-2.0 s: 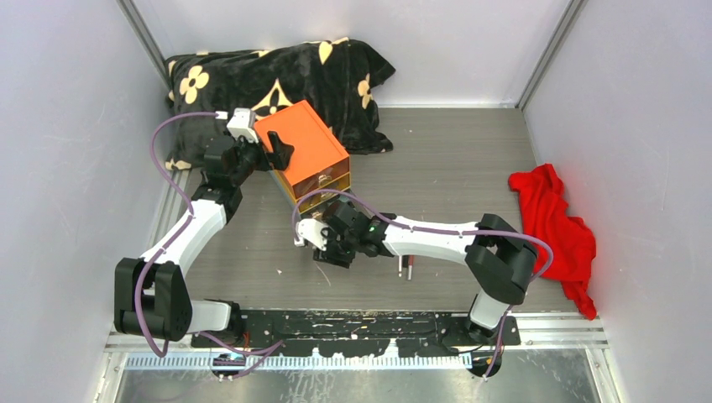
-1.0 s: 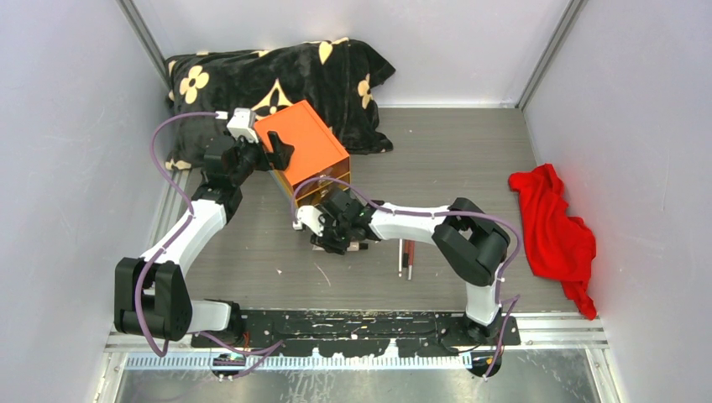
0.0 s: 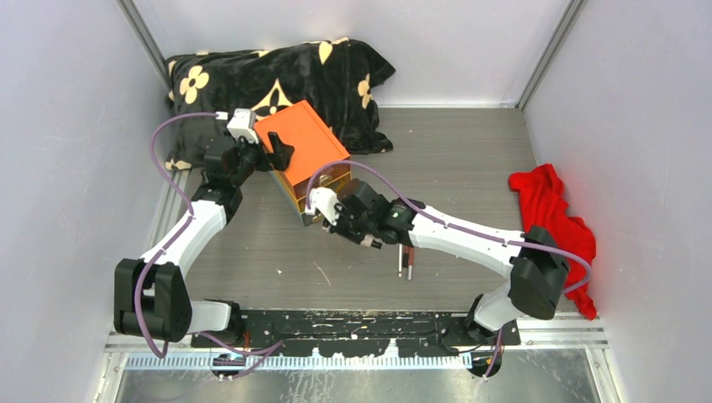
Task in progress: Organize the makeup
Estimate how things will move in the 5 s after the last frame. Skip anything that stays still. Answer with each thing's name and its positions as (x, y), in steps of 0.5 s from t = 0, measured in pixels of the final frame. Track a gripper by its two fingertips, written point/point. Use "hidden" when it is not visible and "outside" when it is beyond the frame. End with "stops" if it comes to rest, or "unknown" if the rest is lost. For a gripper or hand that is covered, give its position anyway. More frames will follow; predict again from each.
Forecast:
beige makeup tube with black cap: (357, 237) (366, 206) (357, 213) (353, 211) (352, 210) (352, 210) hidden hidden hidden hidden hidden
small clear drawer with gold handle: hidden (350, 219) (350, 219) (350, 219) (350, 219) (349, 218) (346, 213) (342, 208) (338, 203) stops
robot's right gripper: (340, 231)/(342, 228) (351, 199)/(353, 196) (343, 209)/(346, 204) (339, 210)/(350, 195) (349, 203)/(361, 189) (375, 230)/(377, 228) (360, 230)/(361, 229) (353, 218)/(354, 216) (345, 200)/(346, 199) (340, 197)/(343, 195) (343, 204)/(358, 190)

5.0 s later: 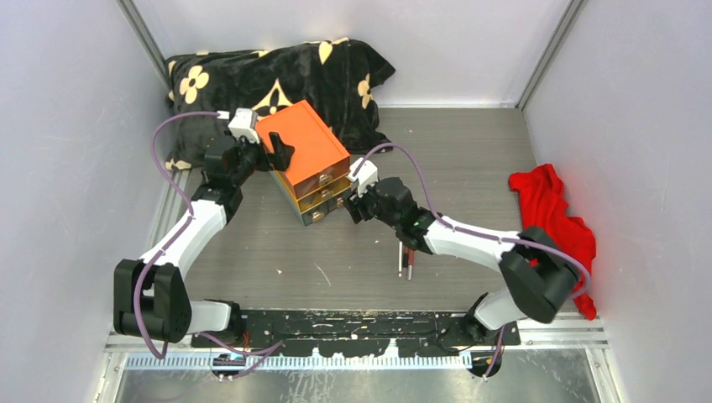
robot's right gripper: (343, 204)/(358, 190) (342, 220)/(367, 198) (328, 233)/(350, 212) (306, 225)/(328, 205) (312, 223)/(327, 209) (311, 224)/(315, 219) (308, 224)/(318, 214) (308, 220)/(316, 214) (315, 219)/(323, 214) (298, 225)/(320, 211) (302, 217)/(325, 205)

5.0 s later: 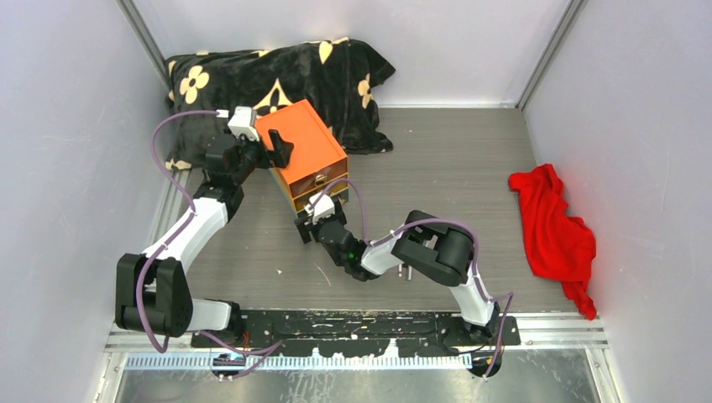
robot's right gripper: (301, 217)/(324, 205) (307, 219)/(326, 207) (304, 221)/(327, 206) (304, 221)/(329, 204) (320, 213)/(322, 212) (315, 214)/(332, 203) (299, 223)/(319, 202) (302, 225)/(323, 206) (303, 222)/(321, 207) (307, 218)/(317, 210) (310, 221)/(320, 213)

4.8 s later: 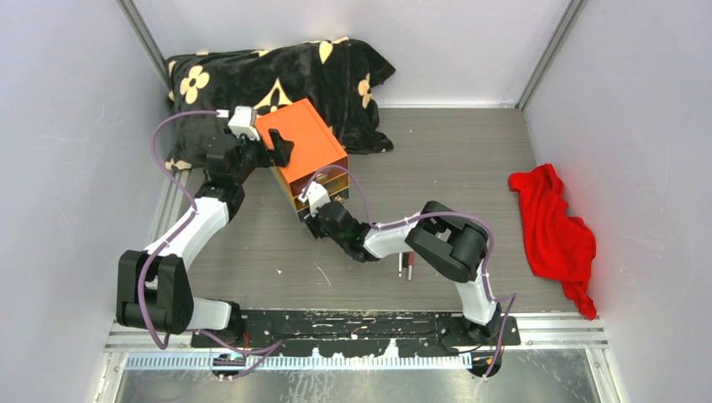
small clear drawer with gold handle: (310, 212) (312, 215) (316, 220) (321, 226) stops
robot's right gripper: (308, 219)/(318, 210) (313, 227)/(322, 219) (317, 238)/(327, 229) (321, 246)/(331, 237) (323, 249)/(333, 240) (324, 261)/(338, 247) (343, 246)/(370, 224) (377, 237)/(409, 226) (414, 246)/(443, 248) (404, 252)/(429, 253) (409, 250)/(431, 252)

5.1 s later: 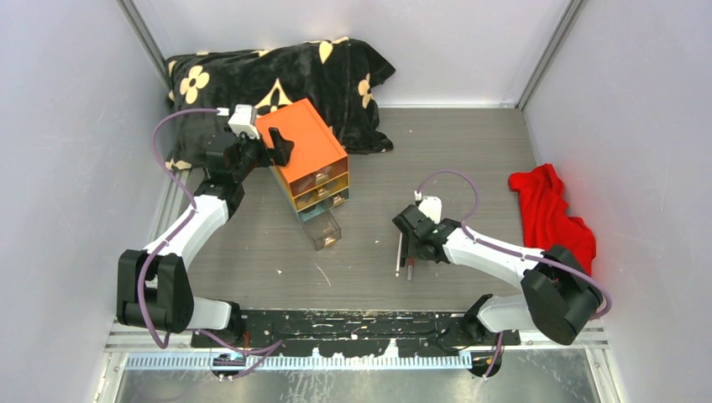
red lip gloss with silver cap: (411, 257) (418, 259) (413, 254) (402, 241) (360, 228) (339, 228) (321, 229) (322, 230) hidden hidden hidden
orange-red lip gloss with black cap: (404, 249) (400, 249) (402, 249) (406, 250) (411, 250) (414, 250) (417, 251) (422, 252) (426, 252) (431, 253) (438, 253)
robot's right gripper: (410, 251)/(430, 252) (412, 252)/(424, 253) (414, 251)/(418, 251) (399, 229)/(403, 228) (341, 225)/(344, 224) (317, 218)/(321, 217) (315, 220)/(318, 219) (315, 223)/(318, 222) (314, 226)/(319, 223) (322, 213)/(327, 210) (377, 223)/(408, 215)

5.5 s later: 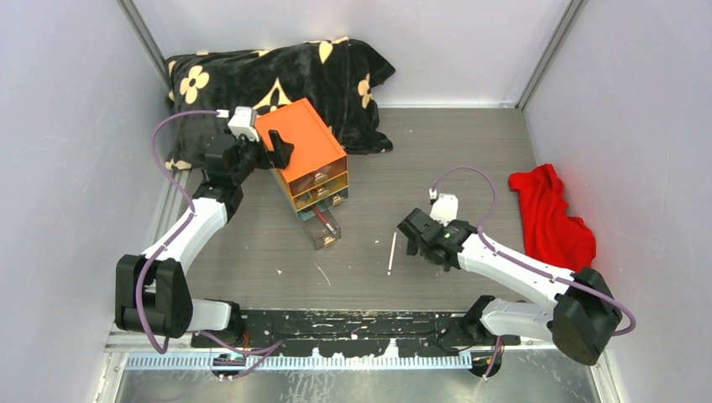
orange-red lip gloss with black cap: (445, 254) (452, 254) (457, 254) (457, 255) (449, 258) (430, 264) (413, 269) (383, 271) (355, 272) (342, 270) (333, 269)
thin white makeup pencil: (392, 254) (392, 254) (392, 254) (392, 254) (392, 254) (392, 254) (392, 254) (374, 249) (356, 245) hidden hidden
robot's right gripper: (421, 247)/(452, 251) (433, 253)/(461, 260) (442, 237)/(468, 248) (441, 233)/(459, 240) (432, 246)/(453, 253) (434, 247)/(455, 250) (415, 262)/(437, 261) (409, 261)/(431, 260) (376, 258)/(397, 253) (347, 255)/(368, 251) (323, 256)/(345, 251)

